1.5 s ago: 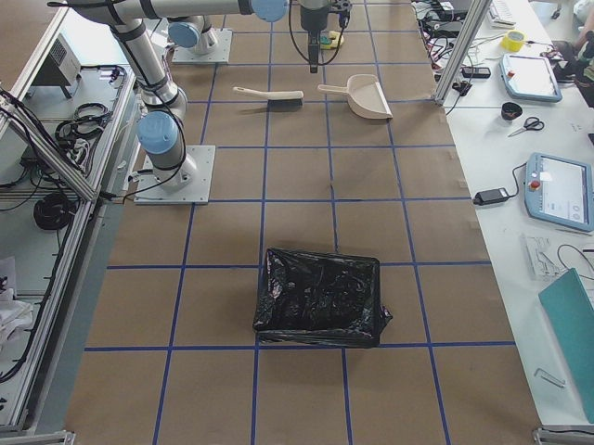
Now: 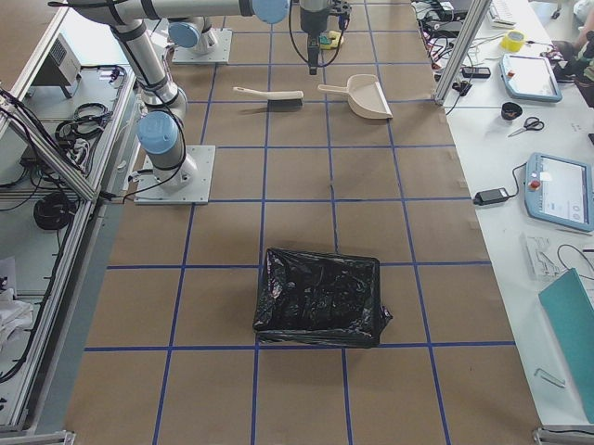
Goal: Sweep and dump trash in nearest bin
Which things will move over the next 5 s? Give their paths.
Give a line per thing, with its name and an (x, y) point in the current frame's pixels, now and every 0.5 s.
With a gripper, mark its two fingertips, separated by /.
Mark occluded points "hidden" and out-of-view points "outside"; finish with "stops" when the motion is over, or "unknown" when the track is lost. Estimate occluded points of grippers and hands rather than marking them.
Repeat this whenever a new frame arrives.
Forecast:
robot's left gripper: outside/(296, 5) outside/(295, 7) outside/(299, 9) (313, 1)/(313, 13) (331, 10)/(332, 22) (346, 33)/(349, 45) (350, 61)/(355, 73) (341, 76)/(345, 88) (330, 84)/(333, 96) (329, 89)/(331, 99) (330, 93)/(331, 98)
robot's right gripper: (314, 57)/(313, 75) (314, 57)/(313, 75) (309, 60)/(308, 78) (275, 71)/(273, 90) (257, 76)/(255, 93) (254, 75)/(253, 91) (249, 82)/(249, 96) (246, 88)/(246, 100) (245, 90)/(244, 101) stops

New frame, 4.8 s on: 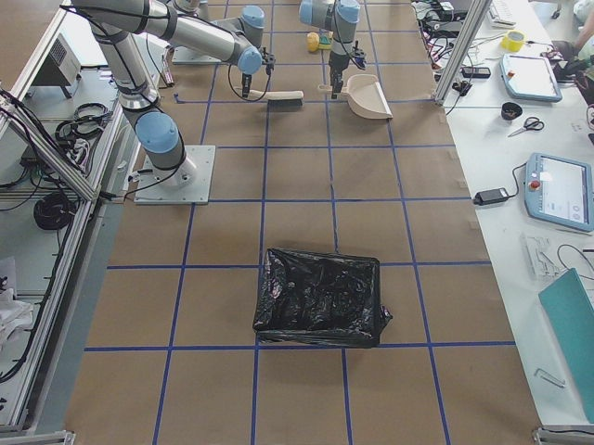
beige hand brush with black bristles: (277, 97) (277, 98) (277, 99) (277, 99) (278, 93) (279, 86) (280, 80) (283, 74) (285, 68) (287, 61) (290, 55)
beige dustpan: (365, 96) (367, 83) (369, 71) (371, 58) (363, 44) (355, 30) (347, 16) (338, 10) (328, 5) (324, 7) (326, 11)
robot's left gripper: (331, 92)/(332, 100) (329, 91)/(330, 96) (334, 77)/(334, 82) (337, 45)/(335, 50) (336, 25)/(333, 29) (334, 9)/(329, 11) outside outside outside outside outside
robot's right gripper: (245, 92)/(244, 99) (245, 94)/(244, 98) (246, 89)/(245, 93) (245, 88)/(242, 91) (248, 84)/(244, 87) (255, 74)/(250, 76) (260, 60)/(255, 62) (265, 51)/(260, 53) (266, 46)/(261, 48) (268, 39)/(263, 40) (271, 32)/(267, 34)

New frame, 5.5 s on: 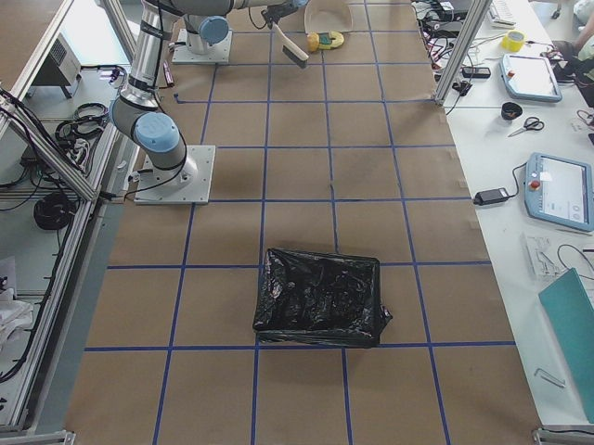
beige hand brush with black bristles: (292, 49) (297, 46) (301, 44) (307, 39) (313, 33) (318, 28) (317, 33) (319, 35) (326, 36) (332, 36) (330, 36)
orange-yellow lump: (313, 42) (313, 42) (313, 39) (315, 33) (318, 26) (321, 19) stops
yellow-green sponge: (325, 41) (325, 41) (325, 41) (326, 38) (327, 35) (329, 31) (330, 31) (331, 30) stops
curved pale yellow croissant: (336, 40) (336, 40) (336, 40) (337, 38) (338, 36) (339, 34) (339, 36) (340, 36) (341, 33) (342, 30) (340, 28)
robot's right gripper: (275, 29)/(270, 31) (279, 26)/(275, 28) (279, 26)/(275, 29) (281, 23)/(279, 26) (291, 22)/(291, 27) (290, 25)/(291, 30) (289, 17)/(288, 21) (296, 20)/(292, 23) (306, 26)/(303, 30) (303, 30)/(302, 34) (300, 32)/(302, 36)

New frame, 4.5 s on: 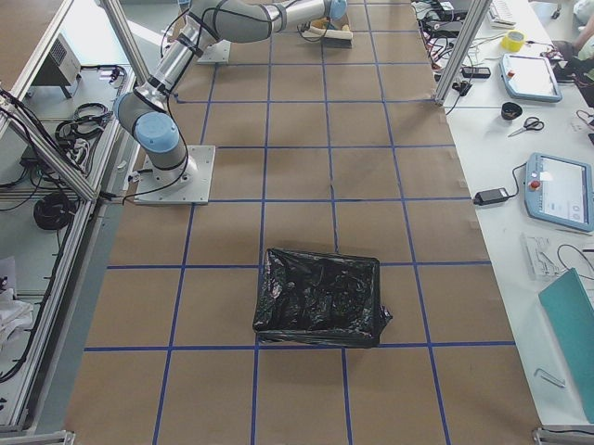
beige hand brush with black bristles: (332, 36) (330, 36) (329, 36) (327, 36) (322, 52) (317, 67) (306, 80) (298, 92) stops
beige dustpan: (327, 18) (327, 18) (327, 18) (328, 18) (330, 9) (331, 2) hidden hidden hidden hidden hidden
curved pale yellow croissant: (342, 30) (340, 28) (338, 26) (337, 24) (336, 12) (336, 1) hidden hidden hidden hidden hidden
robot's right gripper: (303, 30)/(302, 34) (300, 32)/(302, 36) (297, 34)/(298, 39) (295, 30)/(294, 34) (292, 37)/(291, 41) (284, 62)/(283, 66) (271, 84)/(271, 88) (264, 89)/(264, 93) stops

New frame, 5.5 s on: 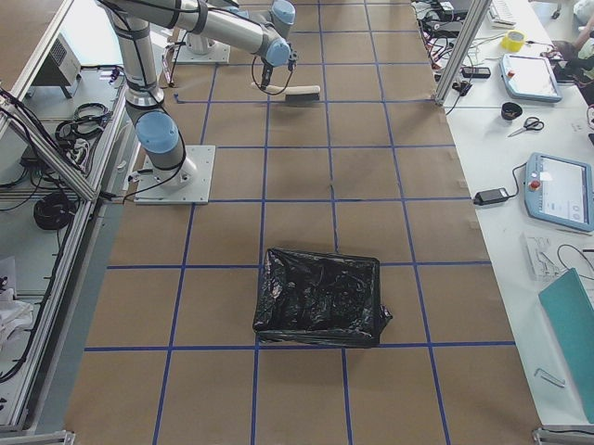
beige dustpan: hidden hidden hidden hidden hidden hidden hidden hidden hidden (375, 11) (376, 25)
robot's left gripper: outside outside outside outside outside outside outside outside outside outside/(339, 1) (342, 17)/(340, 20)
robot's right gripper: (263, 85)/(262, 90) (264, 84)/(263, 91) (275, 72)/(274, 80) (289, 43)/(288, 52) (296, 39)/(296, 49) (298, 55)/(298, 64) (313, 49)/(313, 62) (317, 42)/(317, 60) stops

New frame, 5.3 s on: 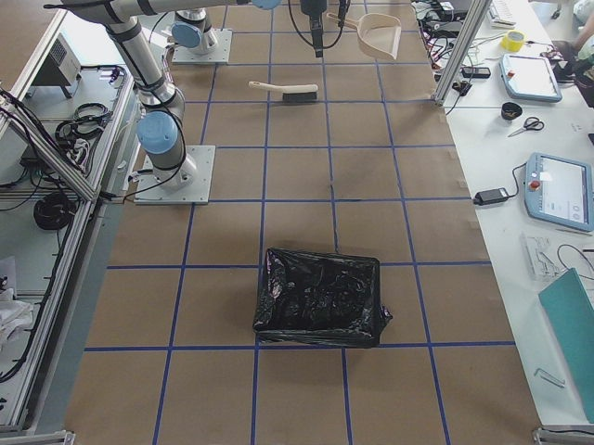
beige dustpan: (376, 34) (377, 54) (377, 73) (372, 84) (368, 93) stops
robot's left gripper: (341, 26)/(340, 30) (343, 42)/(343, 47) (343, 66)/(343, 70) (338, 79)/(338, 83) (335, 84)/(335, 88) (335, 85)/(335, 90) (336, 79)/(336, 90) (337, 65)/(337, 78) (336, 43)/(338, 56) (331, 20)/(334, 34) outside/(323, 4)

